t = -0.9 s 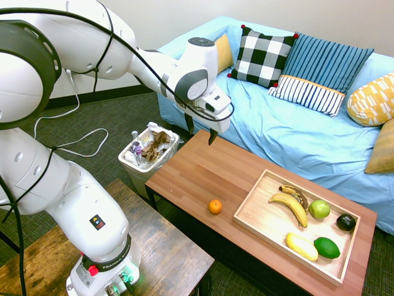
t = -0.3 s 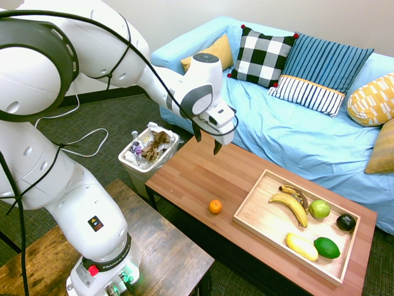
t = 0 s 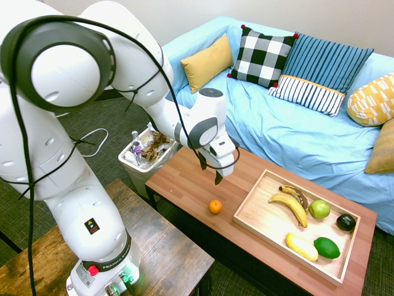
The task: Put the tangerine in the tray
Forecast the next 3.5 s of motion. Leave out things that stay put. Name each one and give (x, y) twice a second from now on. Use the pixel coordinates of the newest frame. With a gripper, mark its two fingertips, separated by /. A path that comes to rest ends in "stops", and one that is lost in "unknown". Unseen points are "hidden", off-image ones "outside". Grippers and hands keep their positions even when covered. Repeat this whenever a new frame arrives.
orange tangerine: (215, 207) (215, 207) (215, 207) (215, 206) (227, 203) (249, 198) (262, 209) (263, 214)
gripper: (218, 180)/(206, 167) (218, 203)/(209, 189) (220, 213)/(212, 199) (220, 212)/(212, 198) (219, 206)/(215, 199) (249, 201)/(245, 193) (265, 214)/(261, 206) (266, 217)/(263, 209)

